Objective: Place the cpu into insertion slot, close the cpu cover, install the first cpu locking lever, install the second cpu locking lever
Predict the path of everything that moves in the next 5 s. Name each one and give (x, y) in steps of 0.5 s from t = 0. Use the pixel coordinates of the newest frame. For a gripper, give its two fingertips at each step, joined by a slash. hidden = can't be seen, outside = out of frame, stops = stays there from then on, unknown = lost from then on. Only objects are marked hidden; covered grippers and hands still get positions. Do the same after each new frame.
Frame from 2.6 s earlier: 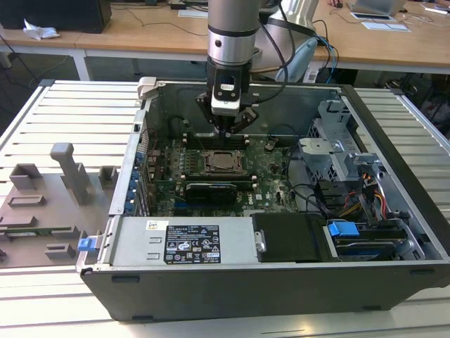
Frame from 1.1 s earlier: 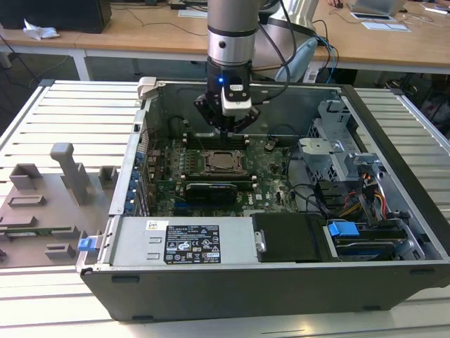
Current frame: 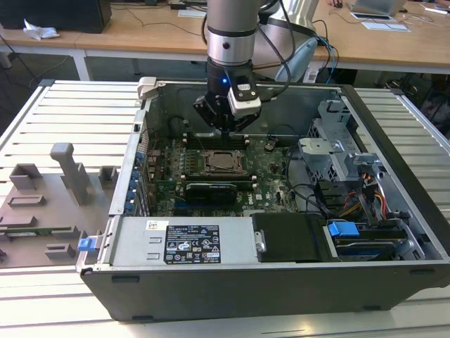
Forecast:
gripper: (226, 144)/(226, 144) (226, 144)/(226, 144) (226, 144)/(226, 144) (227, 144)/(226, 144) (227, 144)/(226, 144) (227, 144)/(226, 144) (223, 144)/(223, 144) (215, 144)/(214, 144) (208, 144)/(208, 144) (205, 144)/(205, 144) (199, 142)/(199, 142)

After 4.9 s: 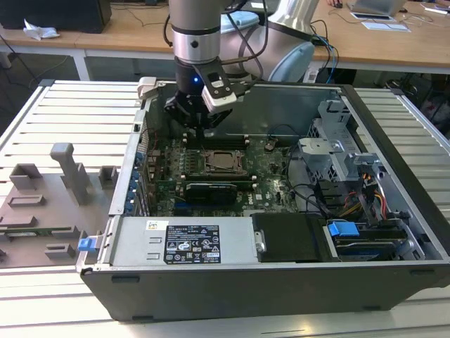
metal cpu locking lever: (201, 144) (201, 144) (201, 144) (201, 144) (201, 144) (202, 143) (202, 143) (203, 143) (205, 142) (209, 143) (213, 143)
gripper: (201, 143)/(200, 143) (194, 141)/(194, 141) (192, 141)/(191, 141) (189, 139)/(189, 139) (189, 135)/(188, 135) (190, 134)/(190, 134) (192, 134)/(191, 134) (196, 134)/(195, 134) (199, 134)/(199, 134) (202, 134)/(202, 134) (205, 134)/(205, 134)

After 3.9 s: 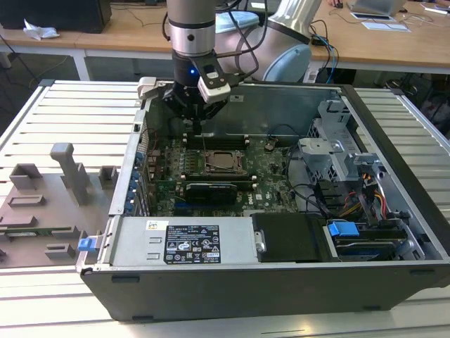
metal cpu locking lever: (204, 142) (208, 143) (212, 143) (216, 144) (220, 144) stops
gripper: (198, 134)/(198, 134) (202, 134)/(201, 134) (205, 134)/(205, 134) (207, 134)/(206, 134) (208, 134)/(207, 134) (208, 138)/(207, 138) (209, 141)/(209, 141) (211, 143)/(211, 143) (211, 143)/(211, 143) (215, 144)/(215, 144) (219, 144)/(219, 144)

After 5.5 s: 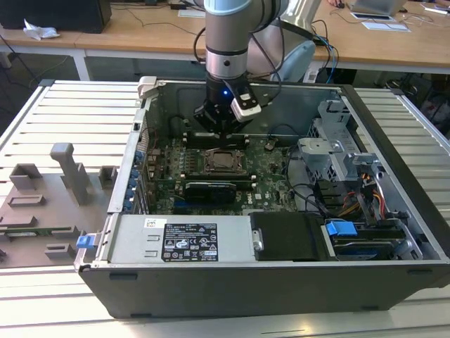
gripper: (223, 146)/(223, 146) (226, 148)/(226, 148) (227, 150)/(227, 150) (229, 153)/(228, 153) (231, 153)/(231, 153) (232, 151)/(232, 151) stops

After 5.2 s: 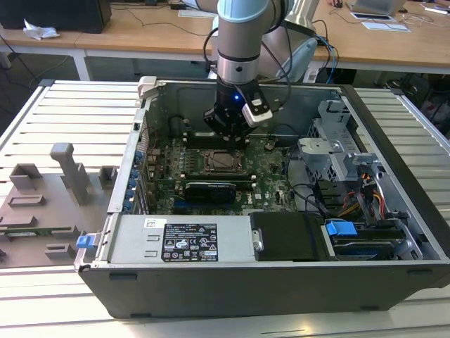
gripper: (232, 148)/(231, 148) (231, 152)/(231, 152) (231, 159)/(231, 159) (233, 149)/(233, 149) (234, 142)/(234, 142) (234, 138)/(234, 138) (235, 137)/(234, 137) (235, 136)/(234, 136) (234, 139)/(234, 139) (234, 142)/(233, 142) (234, 144)/(233, 144)

